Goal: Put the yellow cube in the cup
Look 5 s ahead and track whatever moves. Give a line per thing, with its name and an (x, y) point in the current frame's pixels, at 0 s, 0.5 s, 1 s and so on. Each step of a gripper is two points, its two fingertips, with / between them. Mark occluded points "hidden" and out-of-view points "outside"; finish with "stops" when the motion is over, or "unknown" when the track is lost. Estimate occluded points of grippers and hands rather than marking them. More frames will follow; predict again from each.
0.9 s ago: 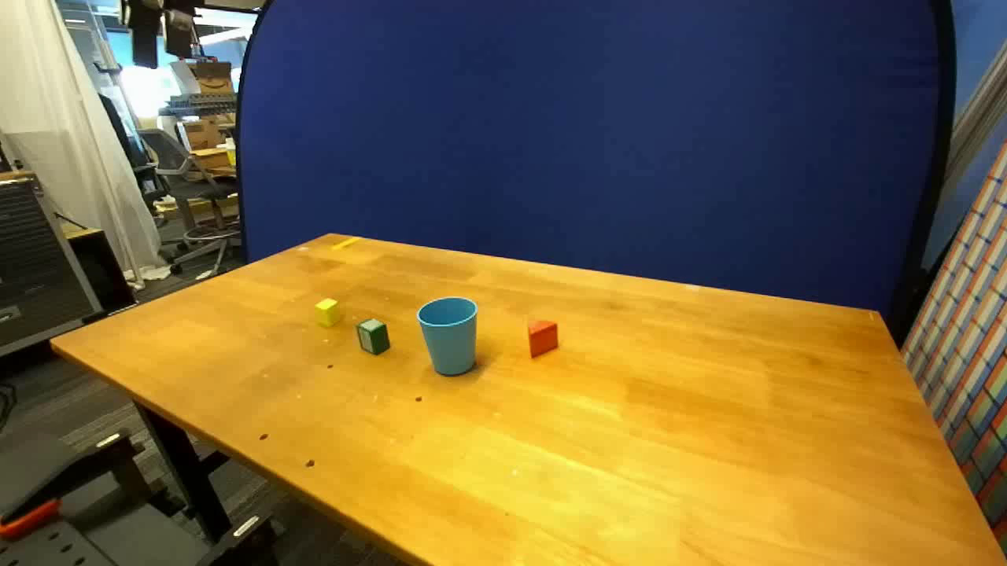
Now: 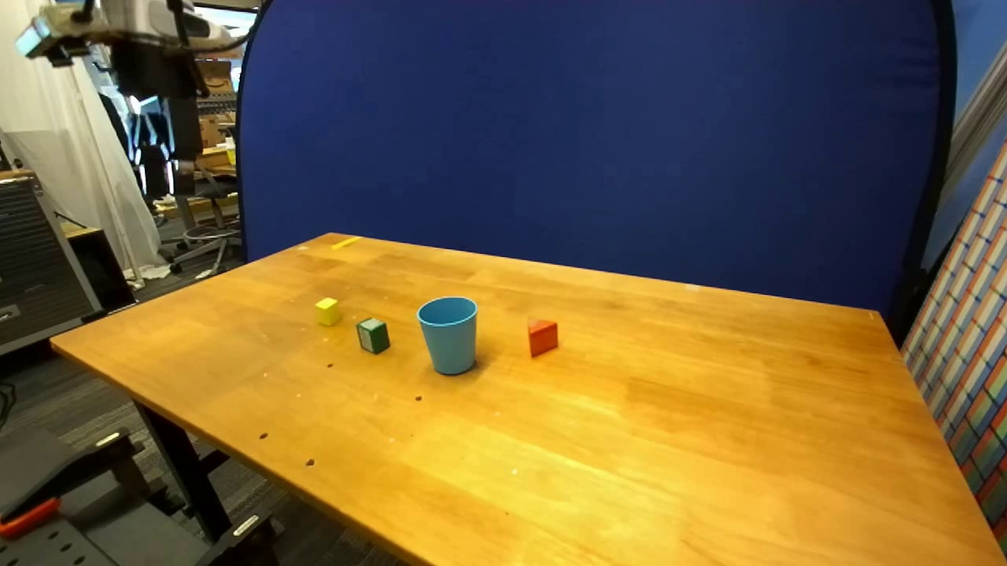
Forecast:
yellow cube: (327, 311) (327, 311) (327, 311) (327, 311) (327, 311) (332, 292) (400, 234) (453, 216) (455, 235) (428, 284) hidden
gripper: (186, 196)/(159, 197) (194, 284)/(167, 282) (264, 313)/(236, 306) (306, 320)/(277, 311) (335, 314)/(311, 308) (337, 305)/(326, 302) (412, 229)/(401, 230) (468, 212)/(460, 215) (460, 237)/(456, 240) (421, 297)/(418, 297) (426, 306)/(423, 306)

